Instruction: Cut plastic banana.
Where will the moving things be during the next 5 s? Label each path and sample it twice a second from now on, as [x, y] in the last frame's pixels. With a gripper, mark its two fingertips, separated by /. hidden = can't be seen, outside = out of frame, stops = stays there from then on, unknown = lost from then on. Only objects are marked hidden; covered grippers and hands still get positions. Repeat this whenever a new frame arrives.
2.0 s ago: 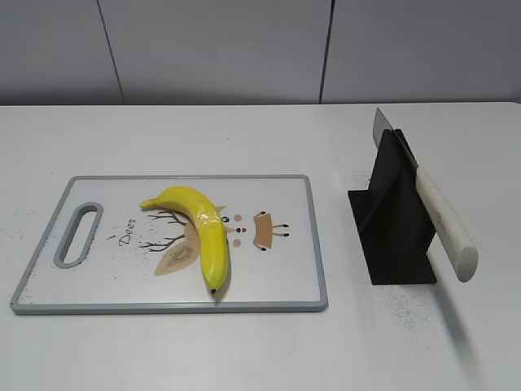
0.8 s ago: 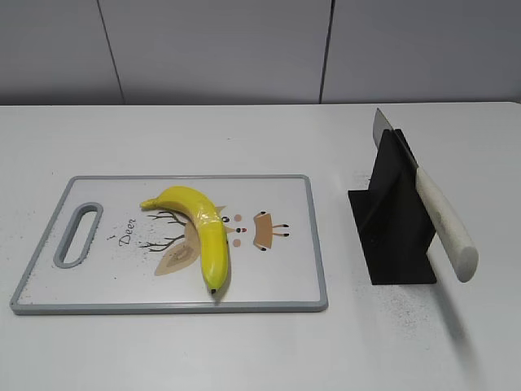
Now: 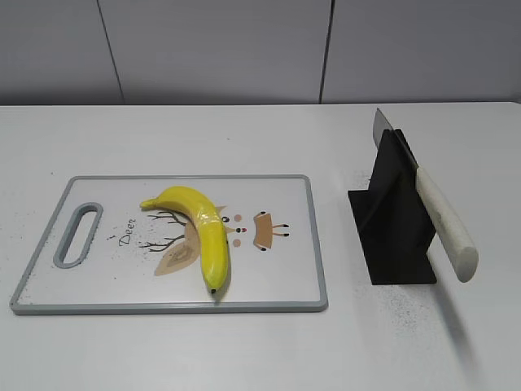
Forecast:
knife with white handle: [427, 194] [427, 194] [427, 194] [427, 194] [427, 194] [428, 194] [437, 185] [442, 125] [420, 68] [354, 101] [289, 133]
robot's right gripper: outside outside outside [446, 219]/[503, 217] [421, 249]/[467, 249] [433, 249]/[449, 249] [441, 236]/[458, 237] [459, 170]/[477, 171] [462, 107]/[476, 102] [436, 130]/[440, 120] [368, 161]/[368, 150]

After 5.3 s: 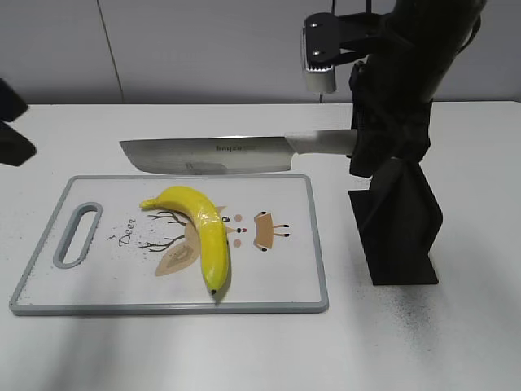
knife with white handle: [252, 152] [244, 158] [239, 157] [239, 171] [238, 191] [238, 199] [239, 171] [237, 152] [240, 148] [254, 132] [279, 94]
robot's left gripper: [29, 109]/[29, 162] [129, 140]/[115, 188] [132, 178]/[131, 180] [134, 181]/[134, 181] [151, 196]/[151, 196] [163, 234]/[163, 234] [156, 211]/[156, 211] [145, 172]/[145, 174] [156, 151]/[153, 199] [116, 111]/[139, 147] outside/[11, 144]
robot's right gripper: [361, 169]/[359, 159] [344, 177]/[341, 167] [327, 175]/[325, 165] [322, 181]/[320, 171] [319, 186]/[317, 176] [313, 212]/[312, 203] [316, 186]/[315, 177] [318, 163]/[316, 153] [318, 162]/[317, 153] [319, 148]/[320, 139] [318, 132]/[328, 127]

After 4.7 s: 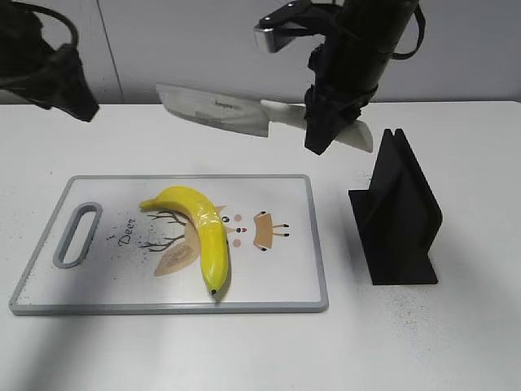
knife with white handle: [262, 116] [291, 76] [358, 111] [413, 150] [475, 155] [476, 153] [459, 170] [450, 173] [440, 183] [430, 195] [427, 197]
robot's left gripper: [57, 97]/[96, 118] outside outside outside stops
robot's right gripper: [317, 146]/[323, 139] [320, 104]/[333, 102] [382, 162]/[397, 160] [443, 216]/[460, 216] [517, 241]/outside [514, 238]/outside [469, 230]/[487, 230] [458, 221]/[475, 221] [446, 234]/[463, 233] [430, 242]/[448, 242] [406, 180]/[473, 175]

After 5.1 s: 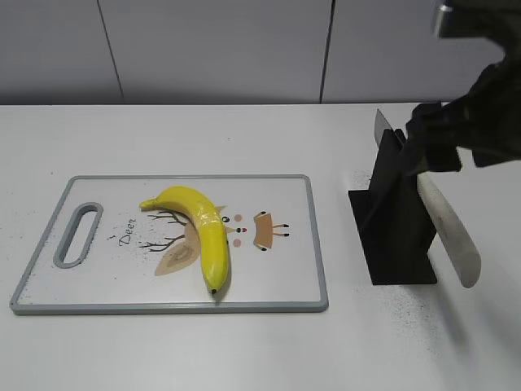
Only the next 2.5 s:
robot's right gripper: [416, 159]/[483, 151] outside outside stops

